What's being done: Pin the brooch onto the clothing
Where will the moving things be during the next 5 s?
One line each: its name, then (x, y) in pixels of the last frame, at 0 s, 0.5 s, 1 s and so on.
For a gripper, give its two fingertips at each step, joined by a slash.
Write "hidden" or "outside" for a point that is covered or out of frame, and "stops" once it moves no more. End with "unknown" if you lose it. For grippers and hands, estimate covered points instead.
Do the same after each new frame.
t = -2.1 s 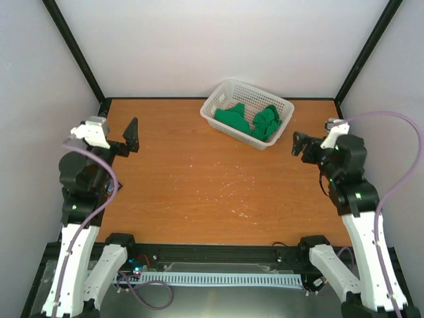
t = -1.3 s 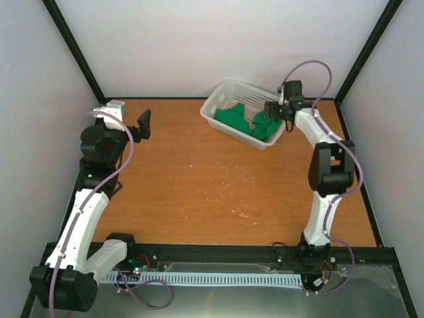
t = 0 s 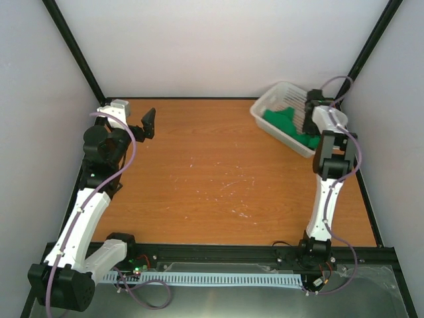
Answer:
white plastic basket: (298, 119) (322, 123) (322, 123) (322, 123) (322, 123) (323, 120) (326, 117) stops
green T-shirt: (295, 128) (315, 121) (300, 106) (259, 129) (240, 174) (241, 180) (241, 180) (241, 180) (241, 180) (241, 179) (242, 177)
robot's left gripper: (128, 104)/(155, 109) (130, 104)/(156, 110) (132, 105)/(158, 110) (133, 106)/(158, 111) (133, 107)/(159, 112) (135, 107)/(160, 113) (140, 108)/(164, 114) (214, 144)/(224, 160) (234, 204)/(244, 214) (230, 213)/(235, 219) (220, 209)/(220, 209)
robot's right gripper: (316, 134)/(320, 134) (329, 123)/(333, 124) (313, 70)/(319, 71) (271, 71)/(276, 70) (272, 148)/(295, 151) (274, 136)/(297, 138) (266, 149)/(289, 152) (270, 163)/(293, 168) (271, 166)/(293, 171) (271, 168)/(293, 174) (272, 160)/(288, 162)

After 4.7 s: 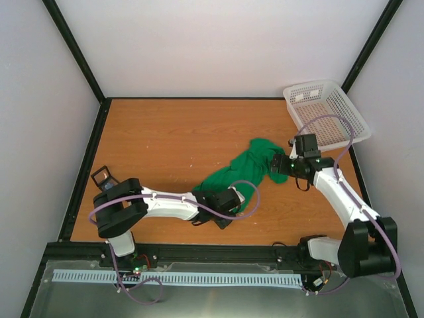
green T-shirt: (240, 179) (243, 174) (243, 171) (238, 174) (232, 177) (225, 181) (220, 185) (222, 185) (215, 146) (203, 95) (226, 118)
robot's left gripper: (228, 214)/(228, 214) (217, 201)/(217, 201) (206, 175)/(206, 175) (204, 167)/(204, 167) (192, 152)/(192, 152) (189, 147)/(189, 147) (190, 148)/(190, 148) (187, 148)/(187, 148) (160, 120)/(160, 120) (134, 78)/(134, 78) (126, 103)/(126, 103)
robot's right gripper: (271, 164)/(293, 169) (271, 155)/(286, 157) (270, 151)/(288, 152) (264, 152)/(283, 153) (268, 169)/(285, 172) (267, 168)/(284, 170) (234, 179)/(253, 171) (250, 162)/(251, 162) (282, 97)/(282, 97) (287, 52)/(287, 52) (322, 55)/(322, 55)

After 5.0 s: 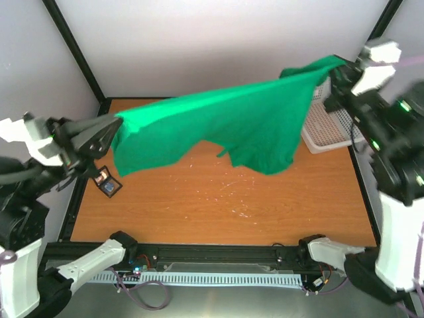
green T-shirt: (229, 121) (241, 151) (232, 164) (227, 165) (228, 165) (229, 166) (232, 170) (233, 171) (235, 175) stops
robot's left gripper: (123, 111)/(123, 111) (153, 102)/(153, 102) (156, 168)/(159, 166) (147, 162)/(159, 156) (173, 167)/(187, 160) (178, 182)/(191, 175) (187, 216)/(201, 210) (191, 181)/(211, 179) (194, 212)/(213, 211) (215, 179)/(232, 186) (192, 114)/(214, 115)
robot's right gripper: (330, 57)/(330, 57) (307, 48)/(307, 48) (241, 99)/(256, 97) (249, 150)/(272, 149) (220, 190)/(239, 189) (229, 197)/(249, 198) (255, 185)/(277, 193) (237, 186)/(257, 190) (253, 187)/(272, 196) (266, 164)/(287, 173) (269, 155)/(289, 163)

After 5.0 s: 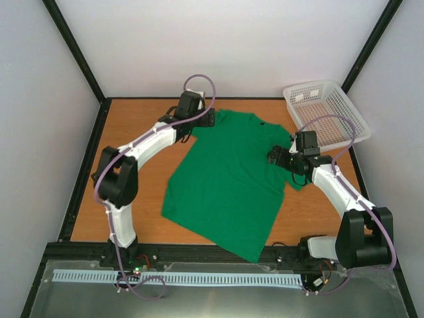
green T-shirt: (234, 178) (234, 178) (226, 174) (217, 172) stops
robot's left gripper: (192, 112)/(212, 113) (215, 113)/(229, 115) (195, 125)/(206, 119) (169, 127)/(182, 119) (170, 130)/(185, 124) (169, 168)/(184, 162) (172, 192)/(188, 186) (179, 208)/(192, 200) (156, 220)/(168, 205) (161, 206)/(174, 192) (173, 222)/(190, 207)
robot's right gripper: (268, 155)/(289, 163) (265, 159)/(285, 165) (264, 151)/(285, 157) (261, 143)/(281, 149) (254, 134)/(273, 138) (259, 128)/(279, 131) (221, 145)/(243, 140) (229, 216)/(250, 215) (237, 211)/(258, 216) stops

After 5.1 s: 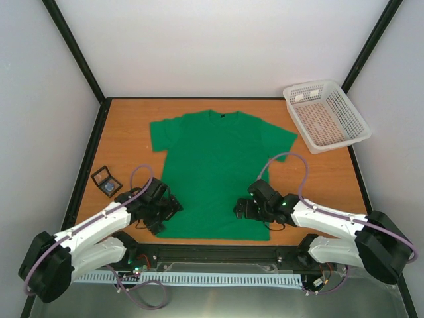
robot's left gripper: (165, 227)/(182, 209) (150, 211)/(166, 192) (175, 207)/(192, 193) (160, 196)/(177, 181) (98, 188)/(112, 167) (99, 190)/(108, 174) (102, 192)/(110, 178) stops
robot's right gripper: (235, 209)/(257, 213) (243, 215)/(265, 219) (245, 218)/(267, 221) (246, 210)/(269, 212) (233, 186)/(256, 184) (234, 189)/(257, 186) (237, 192)/(260, 190) stops

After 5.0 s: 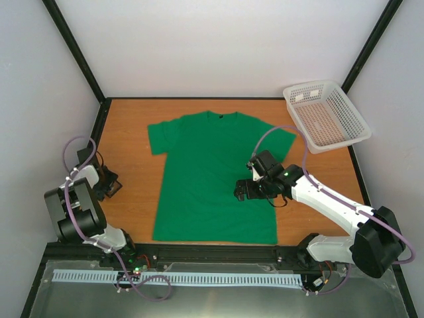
small blue brooch: hidden hidden hidden hidden hidden hidden (205, 179) (211, 186) (214, 192) stops
robot's left gripper: (102, 195)/(111, 181) (102, 194)/(111, 182) (103, 193)/(109, 184) (104, 192)/(111, 183) (129, 173)/(137, 166) (183, 163)/(188, 160) (207, 174)/(208, 174) (214, 183)/(215, 183) (218, 189)/(218, 189) (218, 190)/(218, 190) (215, 183)/(218, 186)
robot's right gripper: (235, 193)/(258, 192) (235, 194)/(257, 192) (235, 195)/(257, 194) (235, 195)/(258, 194) (238, 187)/(260, 186) (233, 172)/(251, 171) (226, 177)/(234, 156) (224, 194)/(222, 174) (220, 192)/(219, 180) (217, 188)/(216, 183) (216, 186)/(216, 185)

